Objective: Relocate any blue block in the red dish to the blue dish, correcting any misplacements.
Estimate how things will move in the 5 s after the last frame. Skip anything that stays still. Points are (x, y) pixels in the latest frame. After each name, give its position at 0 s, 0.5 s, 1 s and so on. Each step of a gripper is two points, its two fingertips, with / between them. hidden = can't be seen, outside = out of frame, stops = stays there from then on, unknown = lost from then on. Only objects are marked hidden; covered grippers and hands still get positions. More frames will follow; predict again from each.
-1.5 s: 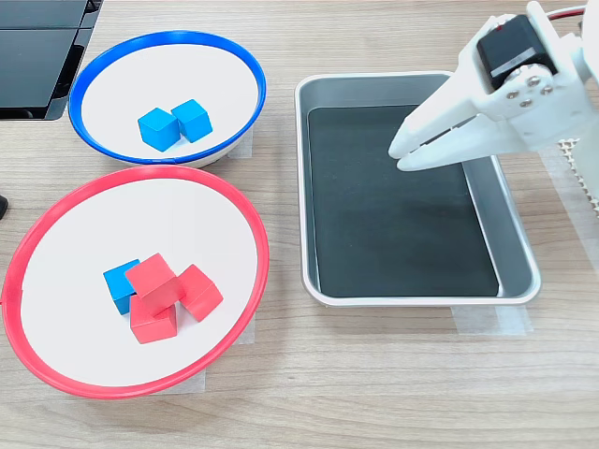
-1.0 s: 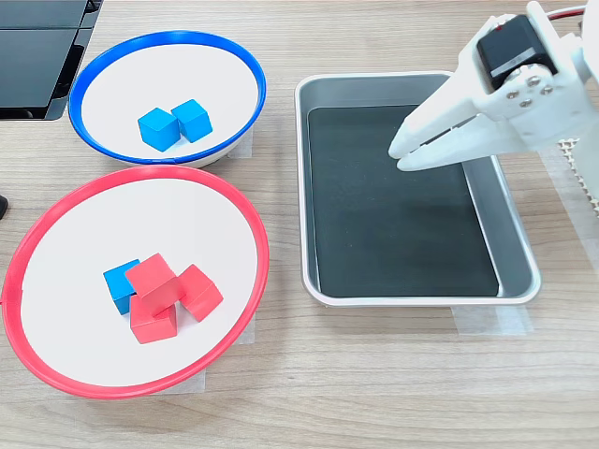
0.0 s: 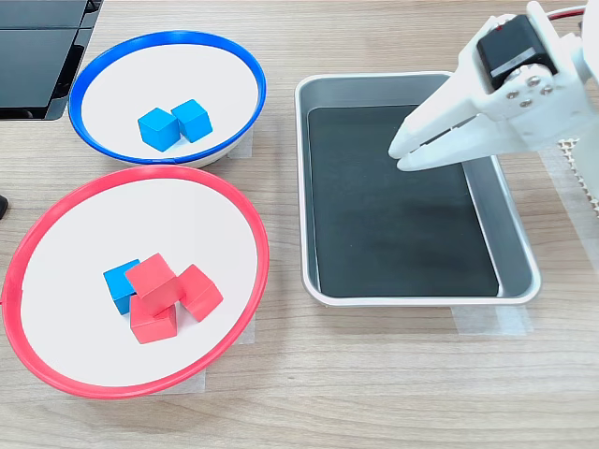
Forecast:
blue block: (125, 285) (125, 285) (125, 285) (125, 285) (125, 285) (125, 285) (125, 285) (125, 285) (125, 285) (141, 275) (157, 264)
gripper: (377, 187)/(377, 187) (377, 187)/(377, 187) (356, 175)/(356, 175) (314, 135)/(314, 135) (207, 152)/(209, 135) (167, 238)/(172, 218) (152, 295)/(158, 267) (159, 304)/(166, 272) (156, 313)/(163, 281) (176, 313)/(180, 294) (176, 315)/(176, 314)

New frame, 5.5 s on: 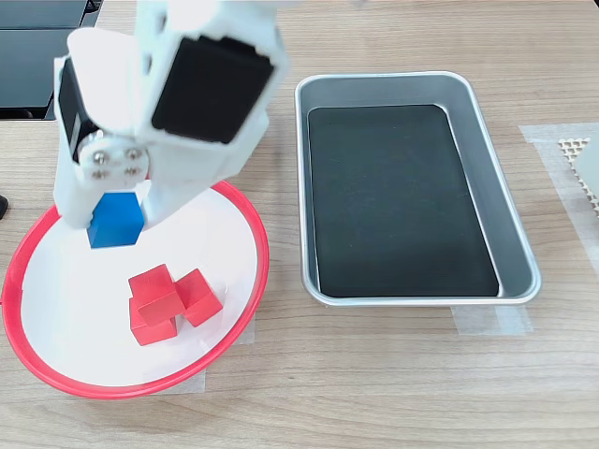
blue block: (116, 220) (194, 41) (188, 47) (183, 52) (176, 67) (164, 96) (143, 114) stops
gripper: (130, 280)/(130, 278) (194, 101)/(194, 100) (225, 79)/(226, 78) (197, 84)/(197, 83) (179, 108)/(180, 107) (187, 117)/(200, 103) (200, 91)/(200, 90) (308, 149)/(309, 149) (377, 187)/(377, 187) (385, 190)/(385, 190) (385, 190)/(385, 190)

